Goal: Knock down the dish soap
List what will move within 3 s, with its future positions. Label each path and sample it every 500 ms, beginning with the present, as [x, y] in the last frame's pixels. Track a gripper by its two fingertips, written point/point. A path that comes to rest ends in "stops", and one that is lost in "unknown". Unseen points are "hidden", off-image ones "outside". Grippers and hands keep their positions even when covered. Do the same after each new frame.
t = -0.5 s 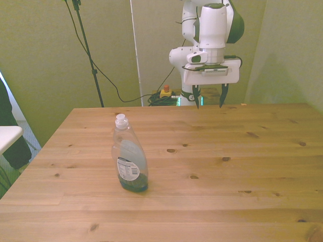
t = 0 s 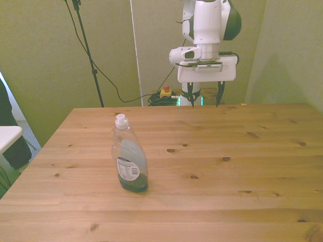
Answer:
clear dish soap bottle: [130, 157] [130, 157] [130, 157] [130, 157] [130, 157] [122, 179] [111, 213]
robot gripper: [193, 108]/[217, 107] [176, 119]/[196, 119] [158, 129]/[175, 131] [148, 140]/[157, 141] [141, 145]/[143, 146] [126, 154]/[128, 154] [121, 173]/[123, 173]

